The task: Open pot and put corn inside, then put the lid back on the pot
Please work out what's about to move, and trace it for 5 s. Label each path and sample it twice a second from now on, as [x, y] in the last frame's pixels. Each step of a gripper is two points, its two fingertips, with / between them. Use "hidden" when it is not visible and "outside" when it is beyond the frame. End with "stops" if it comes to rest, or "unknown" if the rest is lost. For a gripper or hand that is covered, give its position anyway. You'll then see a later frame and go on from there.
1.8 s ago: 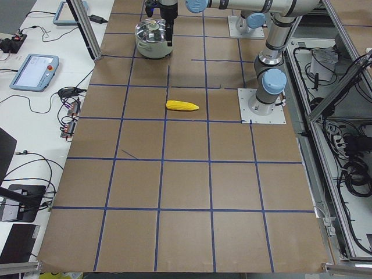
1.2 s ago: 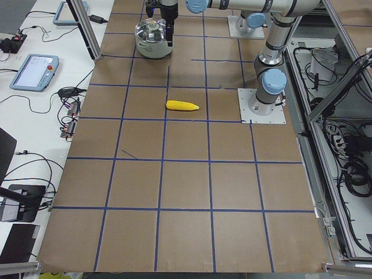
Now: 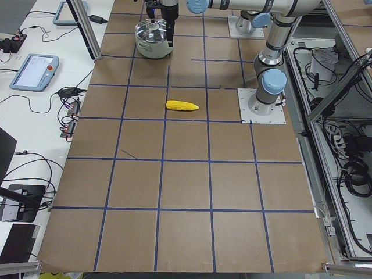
yellow corn cob: [182, 106] [182, 106] [182, 106] [182, 106] [182, 106] [182, 106] [182, 106] [182, 106] [182, 106] [181, 104] [178, 91]
glass pot lid: [153, 30] [153, 30] [153, 30] [155, 27] [163, 15] [171, 3] [174, 0] stops
right gripper: [171, 47]/[171, 42] [171, 47]/[171, 43] [170, 48]/[170, 43] [171, 48]/[171, 44] [173, 52]/[173, 47] [176, 55]/[175, 50] [174, 72]/[174, 67] [172, 93]/[172, 88] [173, 104]/[172, 98] [173, 109]/[172, 103] [170, 95]/[169, 90]

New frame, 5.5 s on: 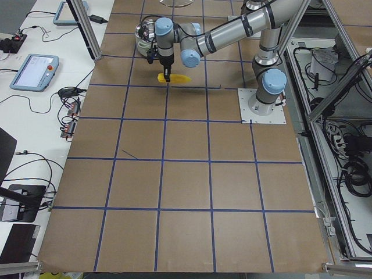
yellow corn cob: [174, 78] [167, 58] [159, 39] [155, 30] [154, 32] [154, 37] [153, 40] stops
glass pot lid: [176, 0] hidden hidden hidden hidden hidden hidden [160, 21] [158, 24] [155, 27] [154, 29]
left gripper: outside outside outside outside outside outside outside [160, 19]/[160, 16] [158, 22]/[158, 19] [156, 25]/[156, 22] [155, 27]/[155, 24]
right gripper: [167, 82]/[167, 77] [160, 62]/[160, 57] [153, 42]/[152, 37] [149, 33]/[149, 29] [148, 34]/[148, 30] [148, 35]/[148, 30] [150, 37]/[150, 32] [160, 47]/[160, 42] [164, 48]/[164, 43] [167, 48]/[167, 43] [168, 47]/[168, 42]

